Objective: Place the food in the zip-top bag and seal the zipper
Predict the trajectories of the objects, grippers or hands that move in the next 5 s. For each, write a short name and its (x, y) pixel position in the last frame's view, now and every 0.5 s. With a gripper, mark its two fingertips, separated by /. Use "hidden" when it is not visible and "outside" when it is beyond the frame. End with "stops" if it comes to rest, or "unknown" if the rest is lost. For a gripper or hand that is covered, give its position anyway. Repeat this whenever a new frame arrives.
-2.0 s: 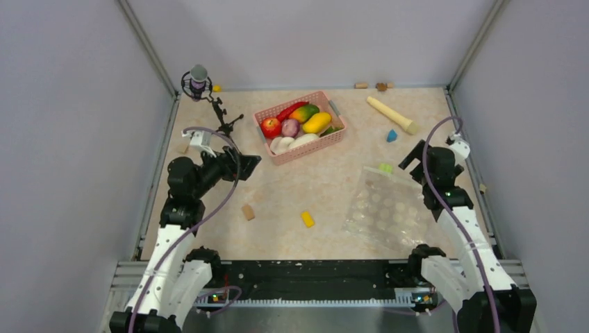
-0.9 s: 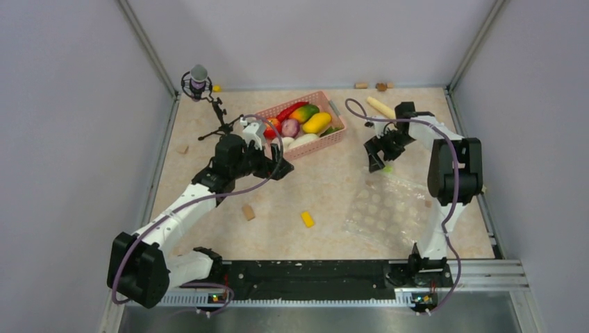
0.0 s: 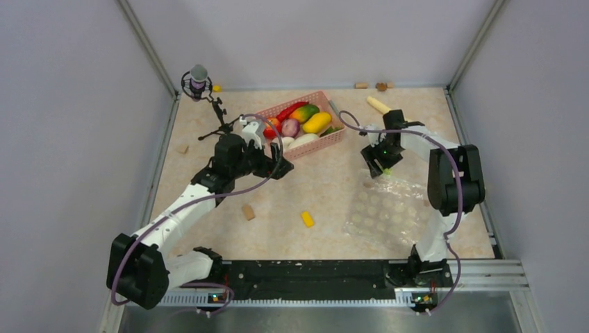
clear dotted zip-top bag: (388, 210) (388, 211) (349, 194) (342, 193) (335, 192) (330, 193) (326, 195) (322, 197) (323, 201) (329, 206) (331, 204)
yellow block: (307, 219) (307, 219) (307, 219) (303, 219) (298, 218) stops
light green toy brick: (386, 170) (383, 173) hidden hidden hidden hidden hidden (374, 201) (378, 211) stops
robot's left gripper: (273, 161)/(293, 166) (273, 161)/(293, 165) (286, 166)/(303, 173) (324, 171)/(340, 181) (341, 180)/(361, 186) (353, 181)/(353, 181) (348, 186)/(348, 186) (346, 188)/(346, 188) (351, 193)/(351, 193) (352, 196)/(357, 199) (341, 192)/(352, 199)
robot's right gripper: (372, 178)/(383, 170) (376, 175)/(382, 172) (363, 153)/(369, 152) (360, 160)/(366, 161) (359, 160)/(365, 162) (358, 160)/(364, 163) (370, 166)/(382, 172) (375, 180)/(401, 191) (349, 179)/(369, 174) (350, 174)/(350, 174) (355, 176)/(355, 176)

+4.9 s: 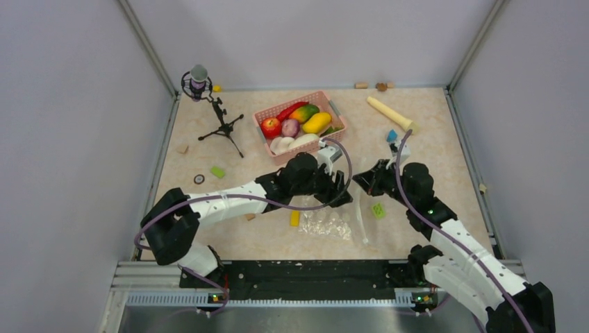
clear dotted zip-top bag: (331, 204) (332, 201) (332, 201) (332, 197) (332, 195) (333, 196) (333, 200) (334, 201) (328, 208) (339, 216) (337, 205)
robot's left gripper: (341, 192)/(352, 199) (353, 198)/(361, 202) (361, 202)/(361, 202) (356, 199)/(356, 199) (356, 197)/(356, 197) (356, 198)/(356, 198) (355, 200)/(355, 200) (351, 196)/(351, 196) (351, 195)/(351, 195) (351, 200)/(351, 200) (346, 194)/(346, 194)
robot's right gripper: (354, 176)/(354, 176) (362, 171)/(363, 171) (364, 171)/(365, 171) (359, 178)/(373, 181) (358, 191)/(371, 191) (360, 192)/(373, 192) (359, 188)/(371, 189) (363, 189)/(375, 192) (348, 188)/(361, 187) (343, 177)/(357, 176) (347, 194)/(354, 193)

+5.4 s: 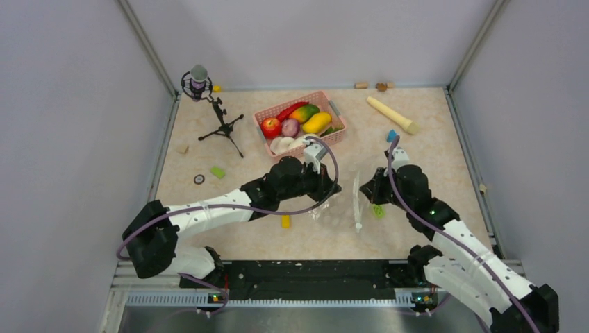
clear dotted zip-top bag: (335, 195) (346, 182) (351, 172) (359, 168) (361, 166) (358, 169) (379, 161) (384, 171) (380, 180) (374, 181) (371, 181)
robot's left gripper: (340, 188)/(341, 188) (336, 171)/(356, 182) (333, 166)/(347, 170) (326, 161)/(326, 161) (326, 151)/(328, 152) (320, 163)/(339, 171) (327, 155)/(348, 166) (281, 131)/(306, 133) (280, 123)/(302, 123) stops
robot's right gripper: (361, 187)/(361, 187) (359, 176)/(359, 176) (355, 174)/(355, 174) (383, 164)/(383, 164) (397, 158)/(397, 158) (371, 161)/(371, 161) (402, 140)/(402, 140) (381, 153)/(381, 153) (369, 163)/(369, 163) (362, 165)/(362, 165) (358, 165)/(358, 165)

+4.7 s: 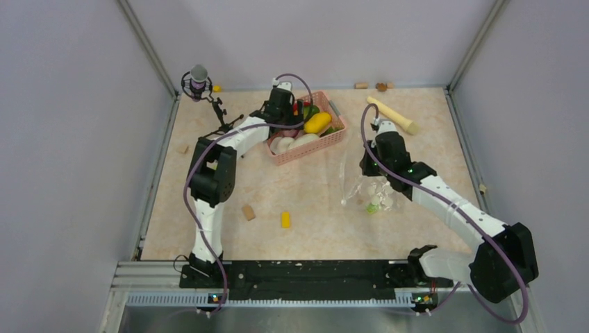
clear dotted zip-top bag: (372, 181) (370, 181) (370, 181) (367, 180) (367, 181) (362, 183) (355, 187) (341, 198) (320, 198) (326, 197) (333, 195)
purple onion: (290, 128) (290, 128) (289, 135) (292, 150) (299, 146) (339, 169) (338, 170) (323, 178) (308, 178) (314, 187) (322, 192)
pink plastic basket: (300, 127) (300, 127) (301, 133) (303, 148) stops
green-orange mango: (305, 113) (305, 113) (305, 118) (304, 133) stops
yellow oval fruit: (318, 122) (318, 122) (317, 128) (318, 141) stops
red chili pepper: (292, 109) (292, 109) (293, 114) (293, 128) (293, 130) (293, 130) (293, 130) (293, 130) (293, 130) (293, 130) hidden
long white vegetable: (304, 141) (304, 141) (305, 147) (308, 162) (308, 164) hidden hidden hidden (308, 164) stops
white mushroom: (282, 144) (282, 144) (283, 152) (286, 169) (286, 170) (286, 170) (286, 170) hidden hidden hidden hidden
dark green vegetable: (329, 131) (329, 131) (330, 134) (333, 147) stops
robot's left gripper: (279, 124)/(300, 123) (282, 126)/(298, 126) (285, 134)/(300, 133) (287, 148)/(303, 148) (296, 141)/(312, 143) (333, 162)/(343, 171) (331, 163)/(343, 170) (316, 173)/(330, 177) (297, 175)/(312, 177) (304, 186)/(320, 189) (306, 180)/(326, 186)
robot's right gripper: (360, 163)/(361, 163) (357, 166)/(357, 166) (356, 166)/(357, 166) (355, 166)/(356, 166) (354, 167)/(354, 167) (348, 171)/(348, 171) (346, 172)/(346, 172) (335, 180)/(336, 180) (317, 181)/(317, 181) (323, 186)/(323, 186) (336, 182)/(336, 182)

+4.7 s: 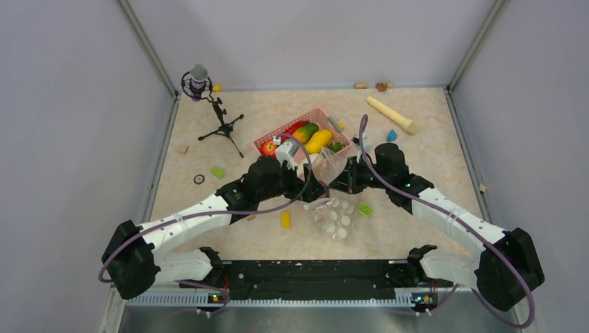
clear dotted zip-top bag: (332, 197) (333, 194) (334, 192) (342, 189) (364, 186) (362, 183) (360, 178) (356, 178) (351, 179) stops
purple onion: (319, 190) (324, 193) (329, 196) (339, 195) (355, 190) (364, 185) (365, 184) (361, 184) stops
light green toy brick: (365, 211) (366, 210) (368, 209) (369, 209) (370, 210) (374, 210) (379, 209) stops
robot's left gripper: (307, 185)/(326, 190) (302, 172)/(323, 179) (305, 163)/(313, 165) (308, 157)/(308, 157) (319, 154)/(319, 154) (300, 146)/(326, 153) (265, 140)/(290, 138) (262, 142)/(279, 140) (264, 141)/(273, 140) stops
robot's right gripper: (329, 185)/(329, 185) (336, 182)/(336, 182) (333, 187)/(333, 187) (355, 176)/(355, 176) (388, 173)/(389, 173) (378, 167)/(378, 167) (367, 166)/(368, 165) (353, 170)/(354, 170) stops

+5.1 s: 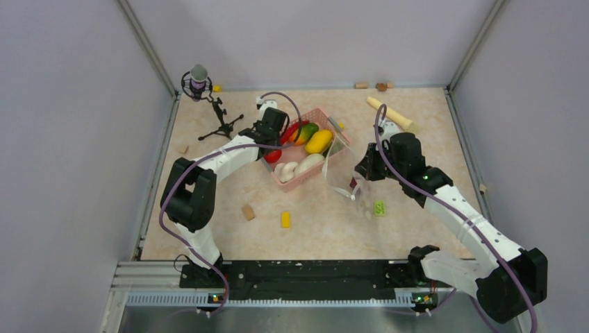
clear dotted zip-top bag: (351, 179) (351, 179) (351, 179) (351, 179) (352, 179) (354, 180) (354, 180) (354, 181) (352, 182) (351, 188) (355, 190)
red apple: (271, 153) (272, 153) (273, 155) (276, 155) (278, 152) (297, 141) (331, 140) (346, 158) (347, 167) (353, 193) (364, 202)
robot's left gripper: (268, 143)/(271, 143) (268, 144)/(271, 143) (270, 145)/(270, 145) (267, 144)/(267, 144) (273, 142)/(273, 142) (293, 132)/(293, 132) (324, 127)/(324, 127) (344, 148)/(344, 148) (343, 156)/(343, 156) (332, 151)/(353, 163) (304, 147)/(329, 156)

